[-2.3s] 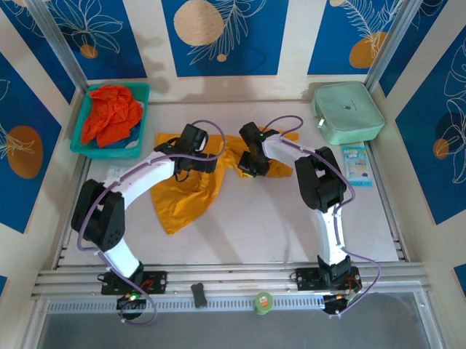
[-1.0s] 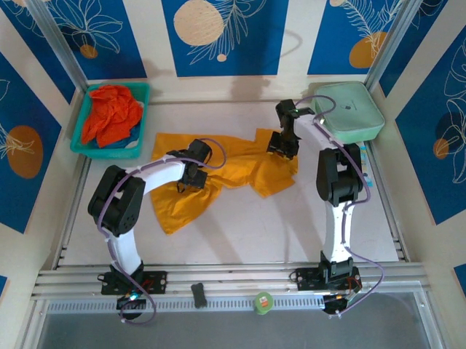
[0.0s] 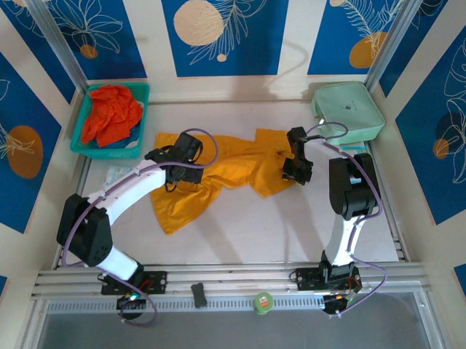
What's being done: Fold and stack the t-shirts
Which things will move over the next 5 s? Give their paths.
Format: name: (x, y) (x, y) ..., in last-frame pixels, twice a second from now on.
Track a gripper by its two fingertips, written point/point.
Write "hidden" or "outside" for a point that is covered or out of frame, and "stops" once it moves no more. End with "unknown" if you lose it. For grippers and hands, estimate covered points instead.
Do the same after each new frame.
orange t-shirt: (217, 171) (219, 172) (225, 179) (229, 185) (230, 186) (231, 188) (232, 188) (232, 188) (232, 185) stops
robot's left gripper: (171, 166)/(195, 173) (169, 170)/(193, 176) (163, 186)/(187, 190) (155, 209)/(178, 213) (157, 196)/(180, 200) (210, 156)/(228, 162) (244, 165)/(253, 169) (229, 165)/(242, 171) (209, 181)/(224, 187) (217, 168)/(234, 173) (248, 140)/(263, 145)
robot's right gripper: (289, 180)/(297, 182) (296, 189)/(296, 189) (307, 222)/(307, 222) (312, 237)/(323, 240) (304, 180)/(314, 184) (292, 152)/(292, 152) (287, 139)/(287, 139) (288, 144)/(288, 144) (279, 132)/(279, 132) (275, 122)/(275, 122) (301, 136)/(301, 136)

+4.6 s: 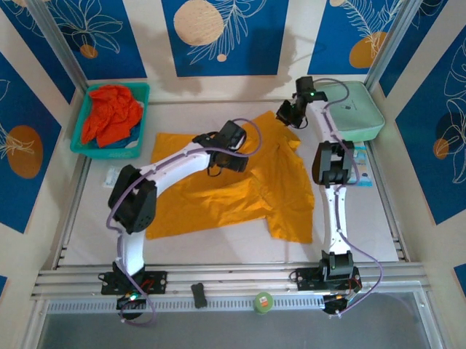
orange t-shirt: (233, 182) (233, 182) (233, 182) (235, 182) (239, 182) (239, 182) (239, 182) (240, 182) (246, 178) stops
robot's left gripper: (224, 158)/(241, 164) (251, 144)/(266, 148) (248, 146)/(262, 149) (247, 145)/(261, 147) (247, 144)/(262, 146) (248, 141)/(267, 143) (210, 122)/(236, 125) (176, 172)/(202, 174) (163, 183)/(190, 184) (158, 196)/(178, 195) (159, 210)/(175, 206)
robot's right gripper: (279, 121)/(279, 121) (300, 154)/(300, 154) (299, 174)/(299, 174) (309, 181)/(309, 181) (317, 200)/(317, 200) (320, 198)/(320, 198) (304, 160)/(304, 160) (295, 150)/(295, 150) (302, 141)/(302, 141) (299, 134)/(300, 134) (304, 174)/(306, 174)

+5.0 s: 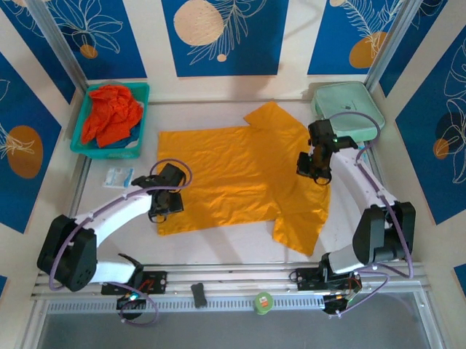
robot's left gripper: (159, 210)/(175, 206) (167, 215)/(180, 212) (166, 203)/(180, 200) (164, 180)/(181, 177) (179, 152)/(194, 151) (177, 163)/(191, 162) (180, 171)/(196, 169) (167, 144)/(184, 142) (167, 142)/(179, 142) (167, 141)/(177, 142) (171, 141)/(177, 143)
robot's right gripper: (304, 173)/(306, 174) (305, 208)/(305, 208) (304, 199)/(304, 199) (303, 166)/(303, 166) (295, 138)/(295, 138) (303, 154)/(303, 154) (308, 164)/(308, 164) (309, 157)/(309, 157) (307, 165)/(307, 165) (305, 168)/(305, 168) (303, 168)/(303, 168)

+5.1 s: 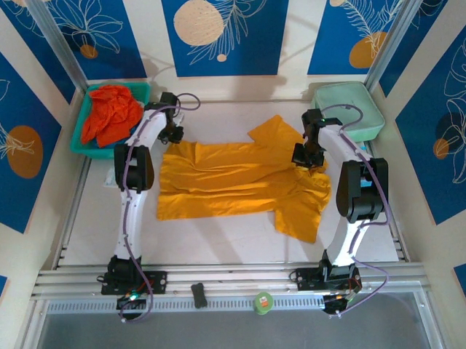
orange t-shirt: (249, 180) (249, 180) (248, 179) (248, 181) (248, 183) (248, 183) (246, 176) (243, 164) (240, 152) (242, 172) (246, 199)
robot's left gripper: (173, 142)/(176, 142) (176, 151)/(176, 151) (172, 151)/(172, 151) (167, 156)/(168, 156) (166, 156)/(166, 156) (166, 156)/(167, 156) (167, 155)/(168, 155) (168, 157)/(168, 157) (148, 114)/(148, 114) (109, 122)/(109, 122) (74, 157)/(75, 157)
robot's right gripper: (303, 167)/(303, 167) (297, 138)/(309, 141) (304, 149)/(305, 149) (297, 170)/(302, 171) (304, 133)/(313, 134) (297, 136)/(305, 137) (299, 138)/(304, 139) (302, 138)/(302, 138) (333, 86)/(333, 86) (376, 91)/(376, 91) (413, 127)/(413, 127)

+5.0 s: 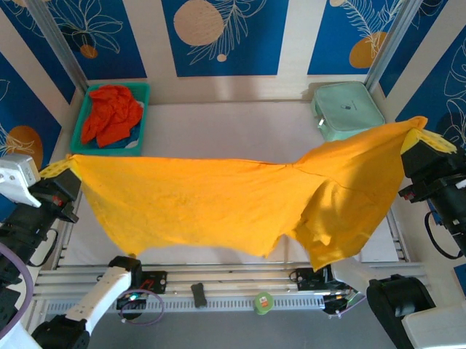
orange t-shirt: (246, 199) (242, 180) (237, 161) (233, 142) (234, 156) (234, 170) (236, 178) (244, 160) (246, 161) (245, 165) (243, 169)
robot's left gripper: (74, 157)/(75, 157) (76, 123)/(76, 123) (136, 106)/(137, 106) (154, 102)/(155, 102) (97, 86)/(98, 86) (68, 103)/(69, 103) (135, 88)/(136, 88) (170, 104)/(170, 104) (169, 100)/(169, 100) (164, 116)/(165, 116) (163, 116)/(164, 116)
robot's right gripper: (414, 128)/(414, 128) (402, 91)/(402, 91) (323, 64)/(323, 64) (312, 76)/(312, 76) (424, 75)/(424, 75) (431, 98)/(431, 98) (352, 80)/(352, 80) (317, 84)/(317, 84) (311, 92)/(311, 92) (309, 116)/(309, 116) (310, 141)/(310, 141)

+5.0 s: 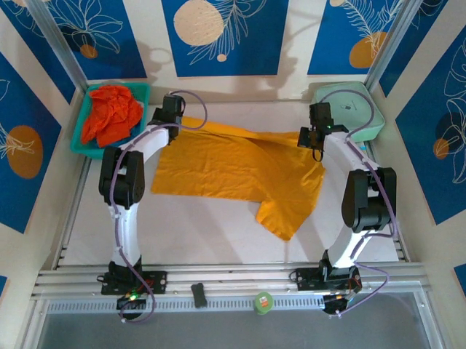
robot's left gripper: (163, 116)/(164, 116) (168, 126)/(175, 130) (151, 122)/(168, 127) (159, 116)/(177, 120) (176, 128)/(184, 131) (162, 137)/(168, 140) (160, 138)/(165, 140) (150, 110)/(161, 112) (146, 135)/(158, 137) (146, 137)/(157, 138) (146, 139)/(158, 140)
robot's right gripper: (310, 140)/(310, 140) (308, 159)/(308, 159) (299, 183)/(306, 184) (307, 147)/(310, 148) (307, 147)/(307, 147) (310, 143)/(310, 143) (311, 137)/(311, 137) (297, 132)/(305, 133) (279, 143)/(286, 145) (278, 143)/(284, 144) (280, 143)/(282, 144)

